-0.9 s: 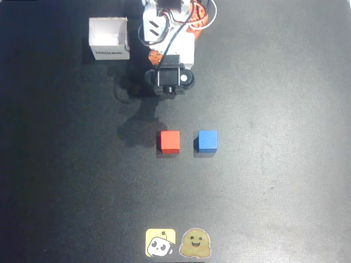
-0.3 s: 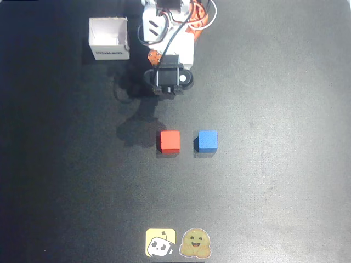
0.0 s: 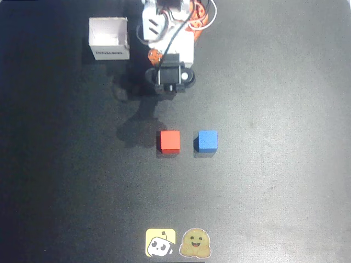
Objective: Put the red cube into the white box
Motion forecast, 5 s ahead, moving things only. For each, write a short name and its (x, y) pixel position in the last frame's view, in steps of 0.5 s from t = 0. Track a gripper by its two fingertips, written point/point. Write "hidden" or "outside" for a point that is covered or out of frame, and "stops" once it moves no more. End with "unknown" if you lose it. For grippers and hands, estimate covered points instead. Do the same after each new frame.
red cube: (170, 142) (170, 142) (170, 142) hidden (170, 142) (170, 142) (171, 142) (148, 119) (123, 74) (107, 44) (103, 33)
orange and white gripper: (167, 88)/(173, 88) (163, 88)/(175, 88) (156, 108)/(179, 110) (149, 130)/(181, 130) (150, 140)/(183, 139) (153, 146)/(183, 144) (160, 146)/(181, 145) (140, 122)/(158, 125) (116, 74)/(132, 81) (100, 43)/(113, 52) (96, 33)/(107, 41)

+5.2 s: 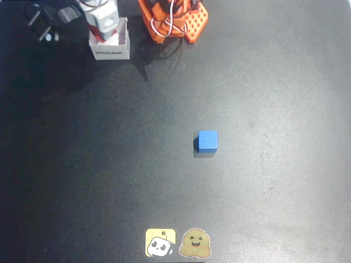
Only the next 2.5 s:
red cube: (103, 32) (107, 41) hidden (107, 41) stops
orange and white gripper: (95, 31)/(107, 39) (90, 24)/(105, 37) (100, 80)/(112, 84) (172, 105)/(178, 104) (175, 98)/(181, 97) (179, 91)/(184, 90)

